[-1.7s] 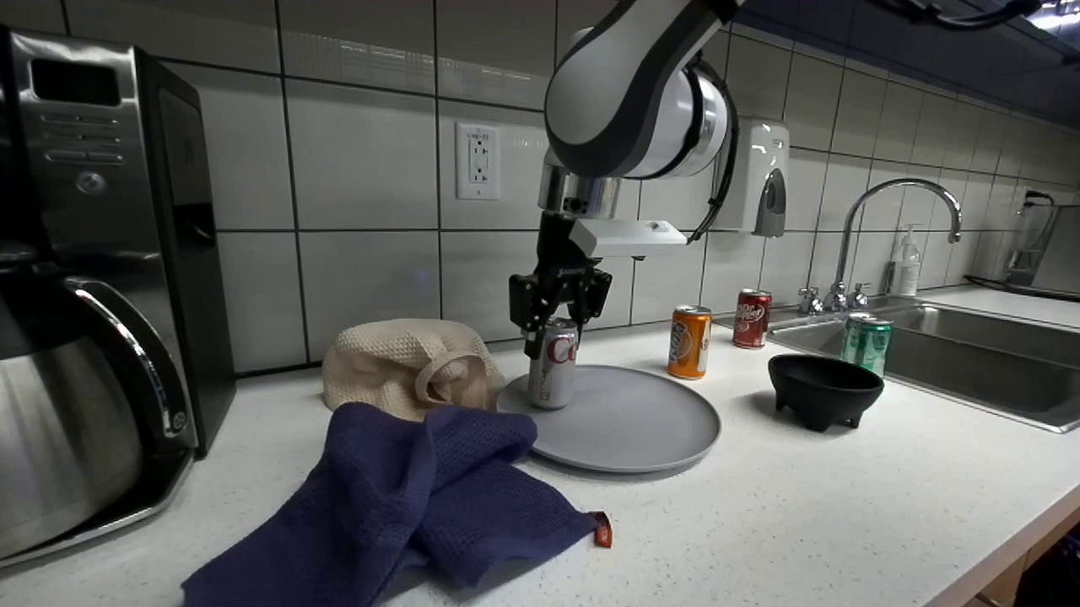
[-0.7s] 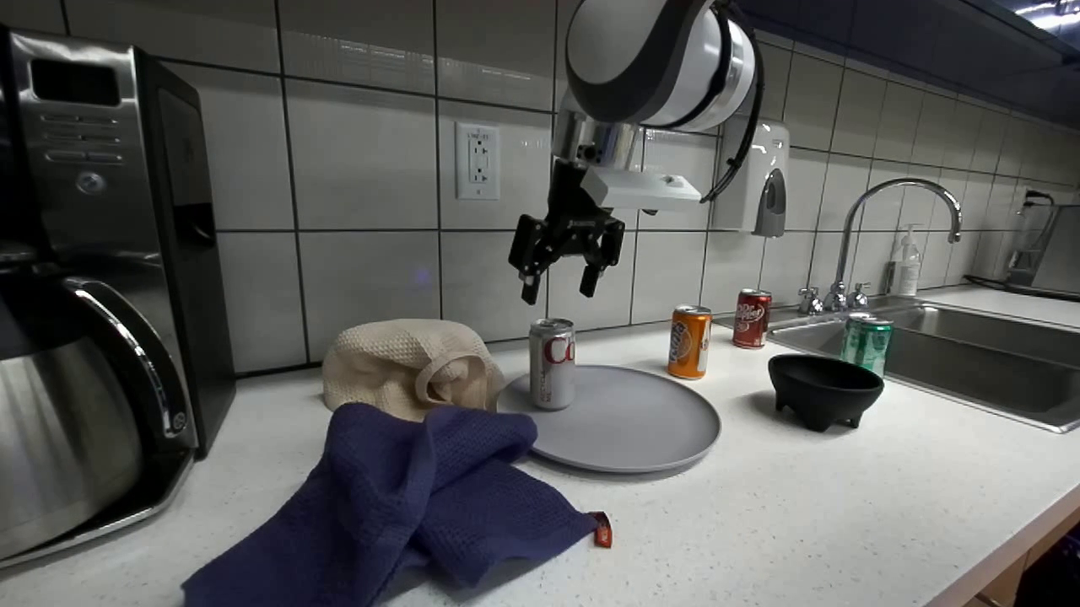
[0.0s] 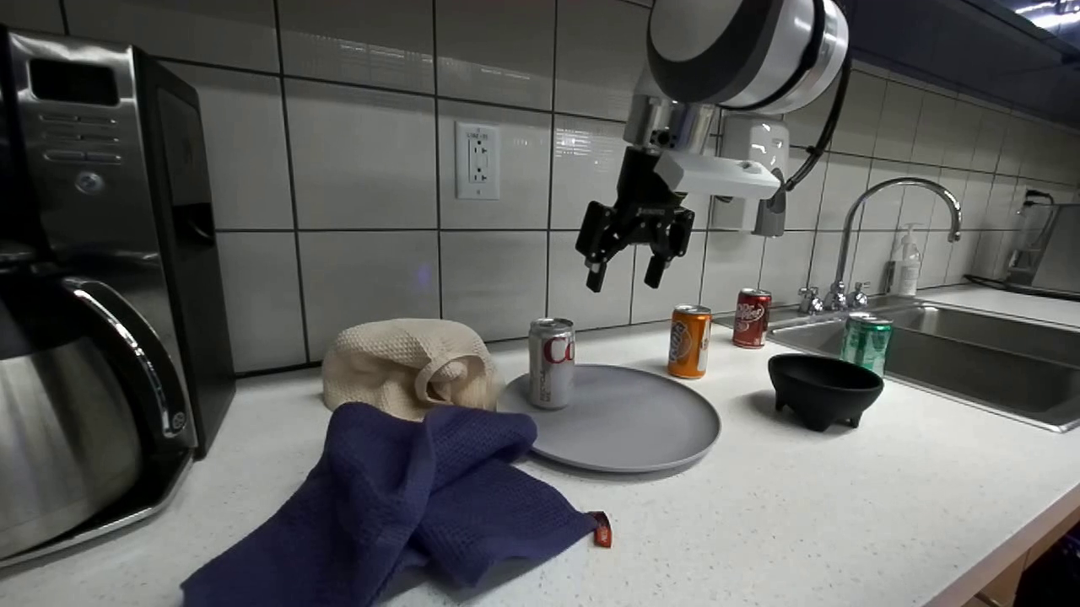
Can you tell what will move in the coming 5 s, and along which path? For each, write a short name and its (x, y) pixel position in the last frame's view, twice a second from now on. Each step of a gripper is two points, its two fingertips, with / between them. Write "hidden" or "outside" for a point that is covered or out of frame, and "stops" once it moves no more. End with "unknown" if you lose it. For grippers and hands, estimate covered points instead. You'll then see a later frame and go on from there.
gripper: (647, 285)/(596, 291) (705, 288)/(655, 293) (741, 293)/(691, 298) (744, 295)/(694, 301) (744, 296)/(694, 301) (744, 299)/(695, 304) (748, 304)/(699, 309) (744, 308)/(695, 314) (731, 313)/(684, 319) (721, 318)/(676, 325) (707, 322)/(669, 328)

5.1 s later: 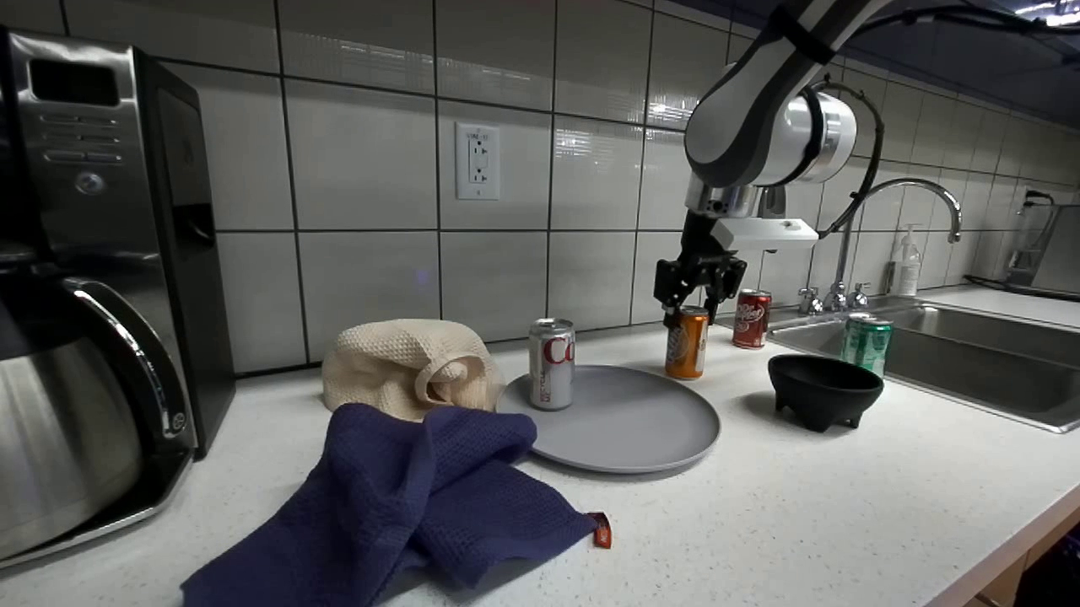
orange soda can: (685, 342) (685, 342) (676, 328) (658, 318) (638, 311) (621, 311) (608, 316) (595, 321) (597, 332) stops
gripper: (705, 322)/(670, 328) (703, 323)/(674, 328) (697, 310)/(667, 314) (673, 295)/(643, 299) (653, 288)/(621, 293) (633, 294)/(601, 300) (612, 296)/(580, 302) (607, 300)/(575, 306) (614, 310)/(581, 317) stops

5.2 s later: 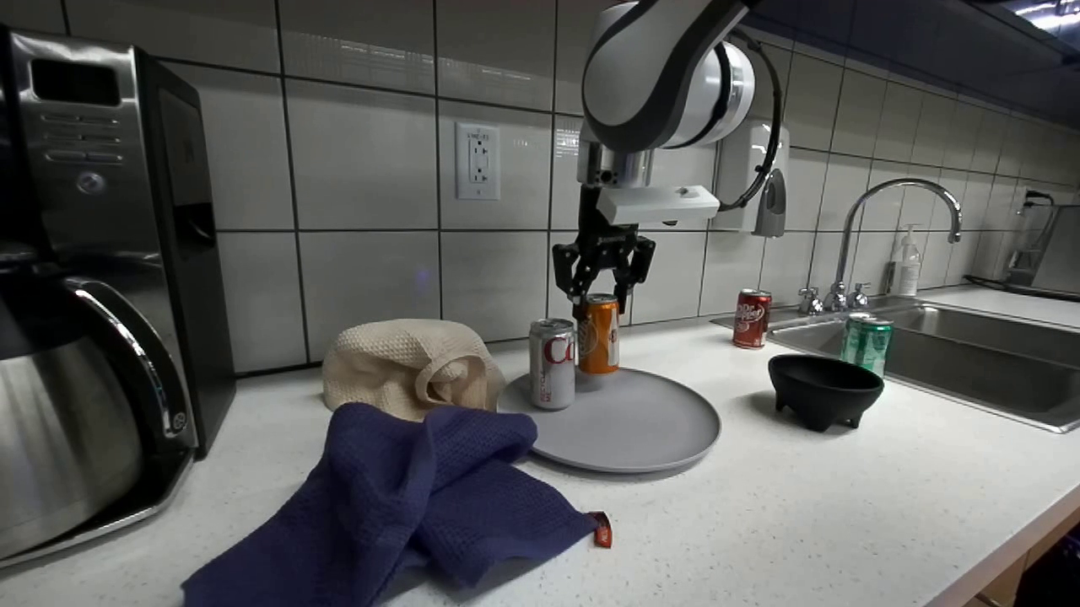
orange soda can: (597, 334) (597, 345) (599, 354) stops
gripper: (615, 312)/(581, 319) (615, 321)/(580, 329) (618, 329)/(581, 337) (627, 313)/(573, 324) (640, 289)/(587, 296) (671, 277)/(618, 284) (706, 275)/(653, 281) (744, 279)/(692, 284) (770, 289)/(717, 290) (780, 292)/(728, 293) (781, 299)/(730, 300)

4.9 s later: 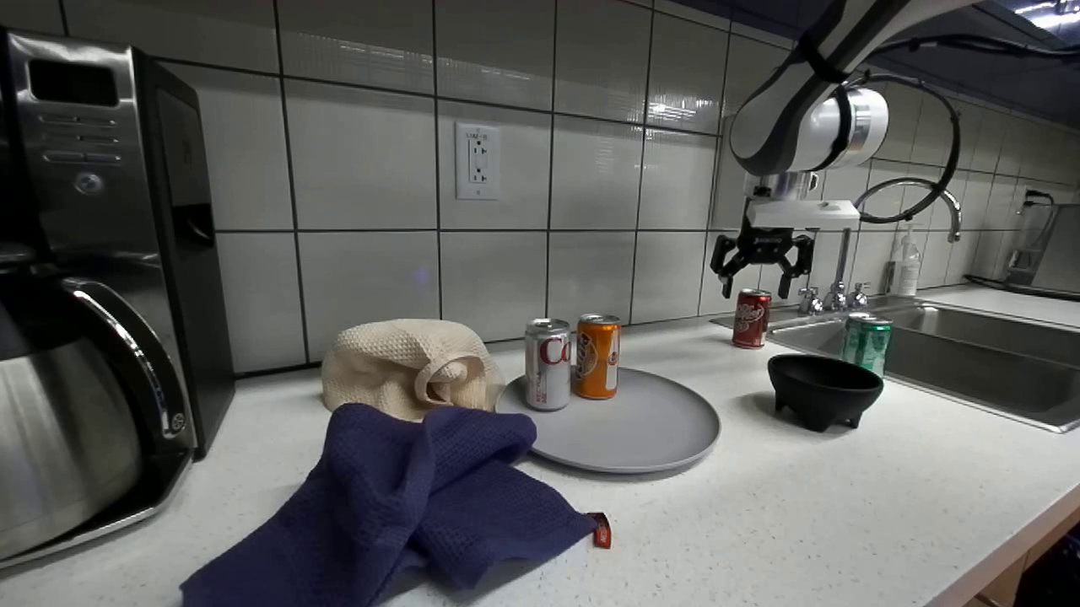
red Dr Pepper can: (751, 319) (751, 319) (751, 319) (751, 319) (751, 319) (751, 319) (737, 312) (720, 304) (697, 292) (680, 292) (670, 294)
gripper: (781, 297)/(729, 298) (781, 302)/(731, 303) (781, 301)/(731, 302) (788, 301)/(738, 302) (787, 305)/(738, 306) (777, 308)/(734, 309) (769, 309)/(737, 310) (745, 300)/(714, 301) (716, 284)/(685, 285) (700, 284)/(668, 284) (688, 288)/(655, 287)

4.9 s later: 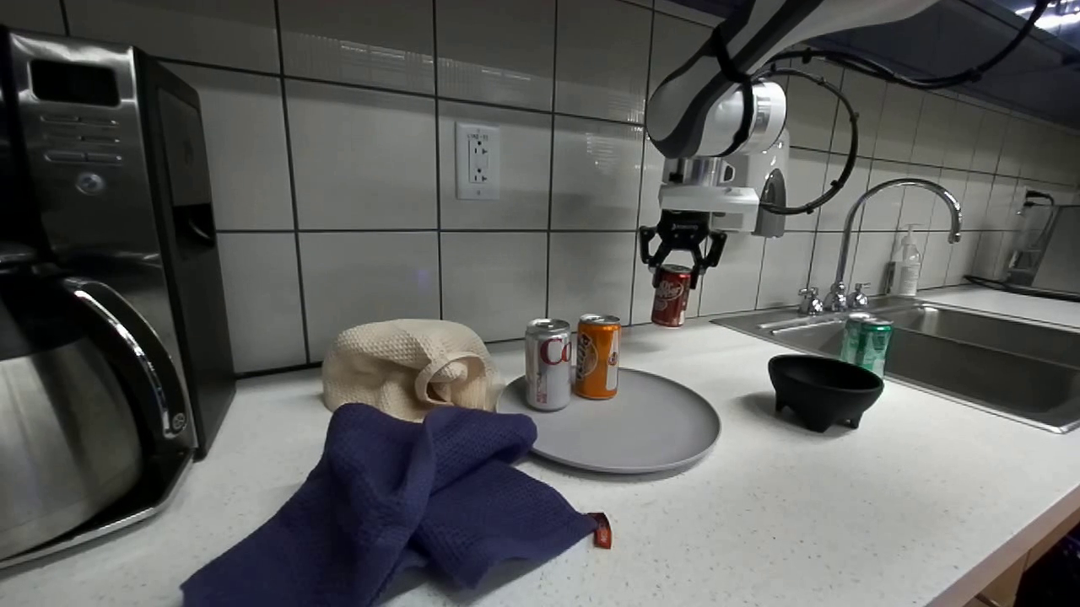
red Dr Pepper can: (670, 295) (668, 292) (688, 289) (710, 287) (711, 289) (691, 295) (673, 304) (656, 314) (641, 325) (635, 348) (620, 359)
gripper: (691, 288)/(658, 288) (689, 286)/(654, 284) (707, 282)/(670, 280) (735, 276)/(695, 275) (735, 278)/(694, 277) (716, 283)/(674, 282) (690, 295)/(647, 293) (668, 302)/(624, 300) (666, 311)/(621, 310) (660, 334)/(617, 337) (640, 342)/(599, 346)

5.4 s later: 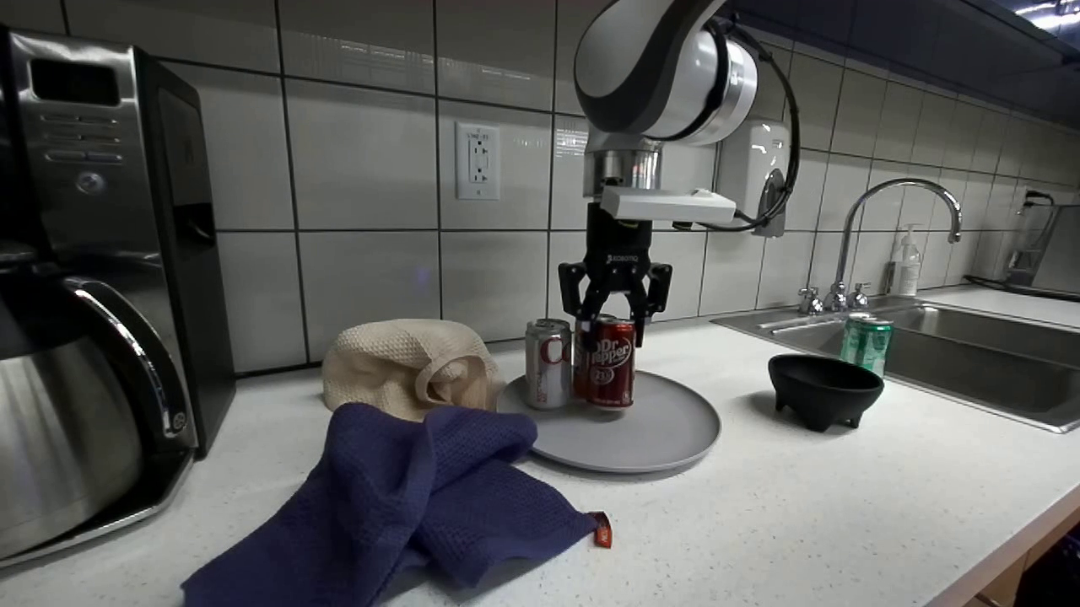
gripper: (632, 347)/(592, 352) (633, 350)/(596, 357) (638, 335)/(584, 346) (643, 311)/(589, 319) (683, 281)/(630, 286) (735, 270)/(681, 273) (790, 273)/(730, 276) (841, 284)/(777, 285) (888, 289)/(824, 290) (913, 295)/(849, 296) (909, 312)/(846, 313)

